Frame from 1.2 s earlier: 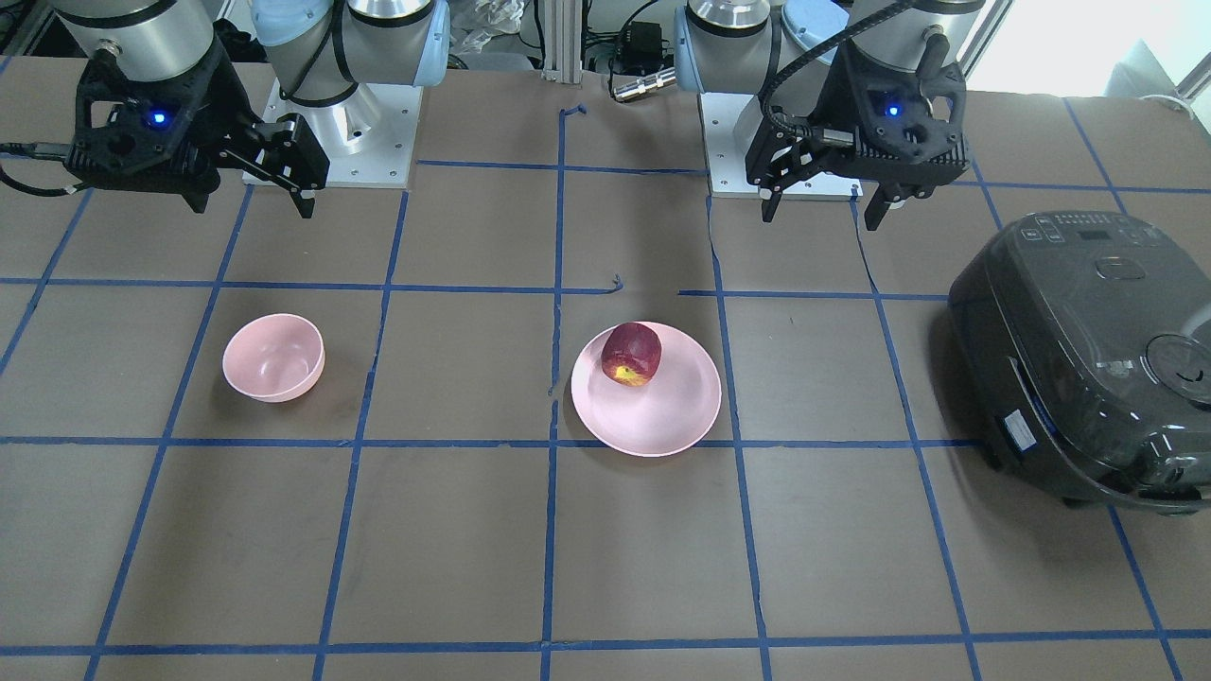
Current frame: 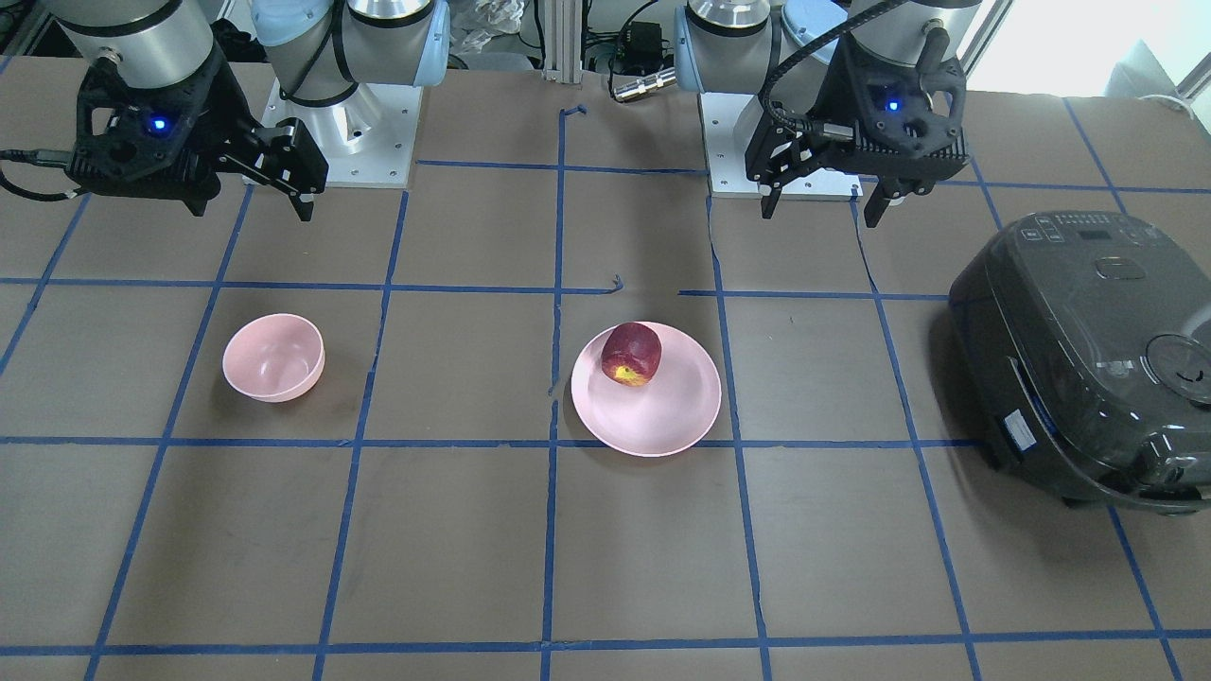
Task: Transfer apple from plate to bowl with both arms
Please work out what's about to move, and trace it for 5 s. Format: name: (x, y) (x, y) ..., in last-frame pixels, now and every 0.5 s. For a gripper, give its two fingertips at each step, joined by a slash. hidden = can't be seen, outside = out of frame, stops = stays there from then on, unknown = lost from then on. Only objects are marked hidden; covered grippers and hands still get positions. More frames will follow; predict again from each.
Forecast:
pink bowl: (272, 358) (272, 358) (272, 358) (272, 358) (272, 358) (272, 358) (272, 358) (271, 365) (269, 373) (325, 373) (407, 367)
robot's left gripper: (864, 220)/(770, 213) (860, 223)/(767, 216) (857, 222)/(765, 216) (784, 243)/(696, 236) (694, 314)/(621, 302) (668, 346)/(603, 333) (656, 364)/(601, 352) (656, 370)/(601, 359) (658, 362)/(598, 365) (652, 355)/(592, 363) (643, 355)/(584, 364)
robot's right gripper: (304, 213)/(207, 208) (299, 215)/(202, 209) (298, 215)/(200, 209) (288, 221)/(190, 214) (192, 258)/(96, 257) (186, 340)/(103, 342) (244, 366)/(173, 369) (258, 371)/(204, 373) (220, 377)/(217, 377) (274, 374)/(271, 374) (374, 369)/(372, 369)

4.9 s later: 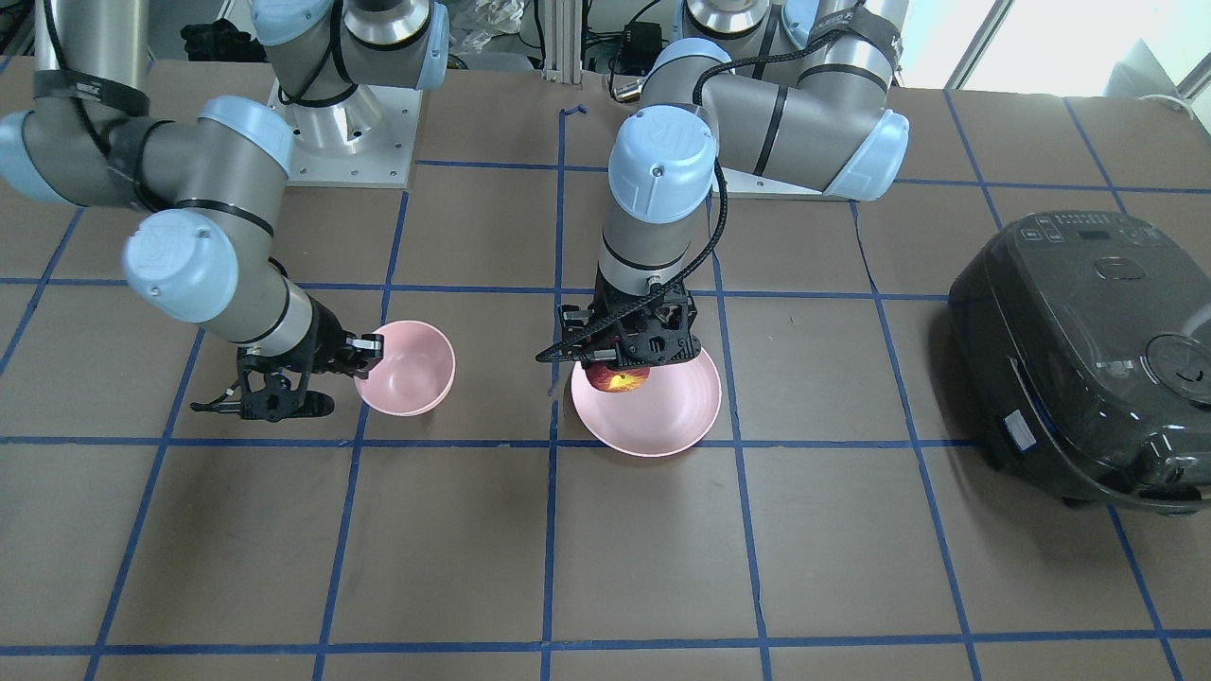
red apple: (617, 361) (569, 354) (522, 346) (476, 355) (442, 361) (444, 358) (443, 365) stops
pink bowl: (405, 367) (422, 368) (439, 369) stops
robot's left gripper: (646, 355)/(587, 364) (613, 345)/(558, 362) (541, 328)/(493, 353) (472, 341)/(424, 366) (462, 345)/(414, 370) (466, 347)/(416, 370) (472, 342)/(410, 368) (504, 335)/(433, 353) (574, 236)/(489, 240) (670, 199)/(580, 195) (813, 224)/(719, 215)
robot's right gripper: (362, 369)/(359, 369) (404, 368)/(393, 369) (380, 377)/(321, 375) (276, 365)/(192, 356) (262, 340)/(175, 330) (261, 338)/(174, 328) (258, 337)/(171, 326) (258, 336)/(171, 325) (281, 287)/(184, 281) (298, 226)/(198, 222) (301, 218)/(200, 214)

